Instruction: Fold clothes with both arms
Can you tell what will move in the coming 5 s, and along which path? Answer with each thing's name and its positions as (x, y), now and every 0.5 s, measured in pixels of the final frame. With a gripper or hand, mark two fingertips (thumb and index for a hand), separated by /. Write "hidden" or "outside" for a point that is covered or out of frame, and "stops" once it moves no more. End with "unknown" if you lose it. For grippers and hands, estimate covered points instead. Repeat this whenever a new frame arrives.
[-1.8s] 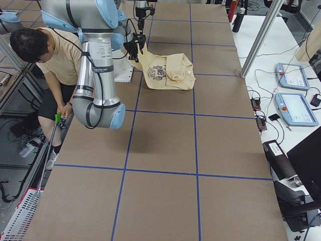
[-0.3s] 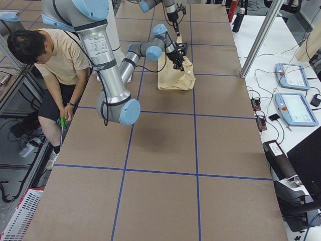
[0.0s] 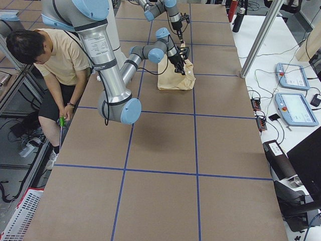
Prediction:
pale yellow T-shirt: (176, 72) (176, 72) (176, 72) (176, 72) (176, 72) (176, 72) (176, 72) (176, 72) (176, 71) (179, 68) (185, 63)
green-handled reacher stick: (60, 144) (55, 145) (50, 148) (48, 149) (50, 149) (51, 150) (52, 149) (52, 149) (53, 149) (57, 146) (62, 140)
robot's left gripper: (182, 44)/(182, 44) (184, 49)/(184, 49) (184, 48)/(184, 49) (182, 43)/(181, 48) (167, 50)/(166, 55) (161, 53)/(160, 58) (160, 55)/(159, 58) (159, 56)/(158, 59) (160, 57)/(160, 57) (172, 50)/(172, 50) (194, 47)/(194, 47)
robot's right gripper: (184, 75)/(184, 75) (188, 81)/(188, 81) (190, 83)/(190, 84) (192, 78)/(191, 85) (191, 77)/(190, 86) stops

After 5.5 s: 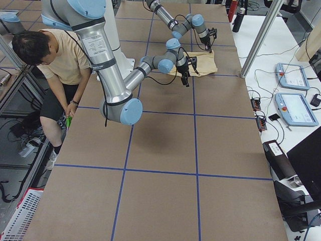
pale yellow T-shirt: (192, 64) (192, 64) (192, 64) (192, 64) (192, 64) (190, 67) (187, 70) (184, 72) stops
green-handled reacher stick: (65, 137) (62, 141) (57, 145) (50, 149) (60, 142) (58, 144) (55, 146) (52, 149) (62, 141) (62, 139) (58, 140)
hand on the left: (69, 114)/(67, 117) (67, 113)/(65, 116) (65, 113)/(63, 116) (64, 113)/(61, 116) (66, 113)/(63, 116) (67, 112)/(64, 115) (66, 112)/(64, 115) (66, 112)/(64, 115) (67, 113)/(65, 116) (66, 112)/(64, 116) (64, 109)/(61, 114)
robot's left gripper: (210, 53)/(210, 53) (210, 43)/(208, 48) (205, 37)/(201, 43) stops
robot's right gripper: (189, 77)/(188, 86) (188, 72)/(186, 81) (187, 68)/(184, 76) (182, 73)/(181, 78) (181, 74)/(179, 77) (179, 75)/(179, 76) (176, 80)/(176, 80) (172, 85)/(172, 85) (169, 85)/(169, 85) (173, 81)/(172, 86) (177, 71)/(175, 79)

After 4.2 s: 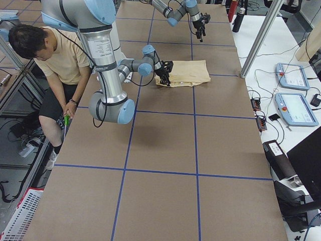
green-handled reacher stick: (64, 139) (60, 140) (56, 140) (55, 141) (55, 143) (55, 144) (52, 146) (48, 148) (48, 149) (54, 146) (59, 143)
hand on the left: (68, 113)/(65, 116) (65, 110)/(63, 115) (63, 108)/(60, 113) (62, 108)/(59, 113) (62, 110)/(59, 115) (62, 113)/(59, 116) (61, 114)/(58, 117) (61, 114)/(58, 117) (61, 113)/(58, 116) (63, 113)/(60, 116) (64, 114)/(61, 117)
hand on the right: (67, 112)/(70, 117) (65, 112)/(67, 116) (63, 111)/(64, 115) (63, 111)/(63, 115) (63, 111)/(64, 116) (64, 112)/(65, 117) (64, 112)/(65, 117) (63, 112)/(64, 117) (63, 111)/(65, 116) (65, 111)/(66, 116) (66, 112)/(68, 117)
robot's left gripper: (204, 37)/(201, 43) (204, 38)/(201, 43) (203, 38)/(200, 43) (203, 38)/(200, 44) (203, 38)/(200, 44) (203, 39)/(200, 44) (203, 39)/(200, 44) (203, 39)/(200, 44) (202, 39)/(200, 44) (202, 39)/(200, 45) (199, 41)/(196, 46)
robot's right gripper: (170, 84)/(169, 86) (175, 74)/(174, 82) (176, 73)/(175, 81) (174, 78)/(174, 84) (180, 83)/(181, 89) (179, 88)/(181, 95) (186, 75)/(187, 82) (191, 75)/(191, 81) (191, 82)/(191, 87) (193, 92)/(195, 97) (193, 82)/(194, 88)

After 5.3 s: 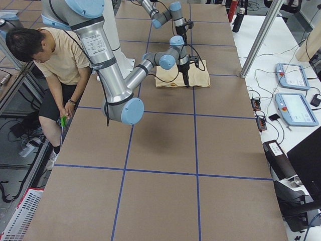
green-handled reacher stick: (61, 141) (61, 142) (58, 142) (55, 143) (56, 143) (55, 144) (54, 146) (51, 147) (48, 149) (49, 148) (54, 146)
hand on the right: (66, 112)/(69, 117) (66, 112)/(68, 117) (64, 112)/(64, 118) (63, 111)/(61, 118) (63, 111)/(62, 118) (64, 111)/(64, 117) stops
robot's left gripper: (186, 47)/(184, 50) (167, 56)/(166, 59) (160, 59)/(160, 62) (159, 61)/(158, 63) (157, 62)/(157, 64) stops
robot's right gripper: (187, 79)/(188, 87) (182, 77)/(182, 86) (182, 77)/(181, 86) (181, 77)/(181, 86) (181, 77)/(181, 86) (181, 77)/(181, 87) (178, 76)/(176, 86) (168, 73)/(165, 82) (160, 74)/(156, 81) (160, 76)/(156, 81) (162, 75)/(159, 81)

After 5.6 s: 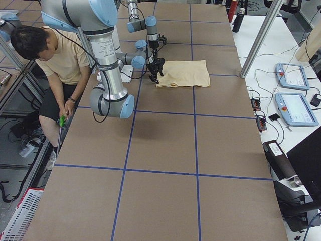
pale yellow T-shirt: (183, 73) (183, 73) (184, 73) (182, 73) (173, 73) (165, 73) (162, 74) (165, 74) (166, 75) (168, 75) (169, 76)
green-handled reacher stick: (59, 144) (59, 143) (59, 143) (58, 144) (53, 146) (49, 148) (50, 147) (58, 143) (61, 140) (58, 138) (55, 135)
hand on the left: (64, 114)/(61, 117) (64, 114)/(61, 117) (64, 114)/(61, 117) (64, 114)/(61, 117) (63, 114)/(60, 117) (62, 114)/(58, 117) (62, 114)/(59, 117) (64, 114)/(62, 117) (65, 113)/(62, 116) (64, 109)/(60, 113) (62, 104)/(57, 109)
robot's left gripper: (157, 63)/(157, 63) (156, 63)/(156, 63) (156, 63)/(156, 63) (155, 61)/(155, 61) (147, 51)/(147, 51) (143, 47)/(143, 47) (151, 50)/(151, 50) (165, 52)/(165, 52) (173, 54)/(173, 55) (176, 58)/(176, 59) (180, 55)/(180, 58)
robot's right gripper: (162, 77)/(158, 84) (162, 77)/(159, 82) (161, 80)/(161, 80) (161, 75)/(161, 76) (145, 64)/(144, 64) (143, 62)/(142, 63) (154, 65)/(153, 66) (164, 71)/(164, 71) (168, 74)/(167, 74) (174, 74)/(174, 75) (183, 74)/(182, 79)

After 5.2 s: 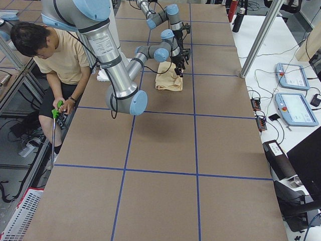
green-handled reacher stick: (54, 135) (55, 130) (57, 126) (58, 126) (55, 127) (54, 129) stops
hand on the left: (62, 102)/(56, 108) (63, 97)/(58, 103) (64, 94)/(59, 100) (64, 94)/(60, 100) (64, 93)/(59, 99) (64, 94)/(59, 100) (64, 95)/(59, 101) outside outside outside (64, 96)/(59, 102)
robot's left gripper: (182, 50)/(181, 55) (183, 46)/(181, 51) (183, 46)/(181, 51) (183, 46)/(180, 51) (182, 46)/(180, 50) (182, 46)/(180, 50) (180, 37)/(178, 42) (185, 17)/(181, 23) outside outside outside
robot's right gripper: (184, 70)/(182, 77) (174, 67)/(172, 75) (170, 72)/(169, 78) (181, 76)/(181, 77) (196, 84)/(196, 84) (199, 79)/(199, 84) (195, 81)/(196, 90) (191, 104)/(195, 116) (170, 140)/(174, 156) (154, 159)/(153, 177) (158, 148)/(157, 166)

